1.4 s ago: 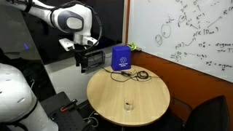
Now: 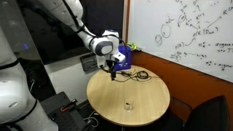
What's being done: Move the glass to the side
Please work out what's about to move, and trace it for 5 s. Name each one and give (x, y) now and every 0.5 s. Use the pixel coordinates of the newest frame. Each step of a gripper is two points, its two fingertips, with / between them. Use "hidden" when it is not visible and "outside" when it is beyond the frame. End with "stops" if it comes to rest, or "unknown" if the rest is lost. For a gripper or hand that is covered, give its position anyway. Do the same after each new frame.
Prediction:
clear drinking glass: (129, 104) (129, 104) (129, 104) (128, 104) (128, 104) (129, 103) (130, 102) (123, 97) (118, 93) (116, 92) (116, 91)
gripper: (114, 80)/(111, 73) (123, 90)/(121, 83) (125, 93)/(123, 86) (126, 93)/(124, 87) (129, 99)/(127, 92) (130, 100)/(130, 97) (130, 99)/(130, 99) (122, 93)/(122, 93) (116, 88)/(116, 88) (115, 88)/(115, 87) (116, 88)/(114, 84)

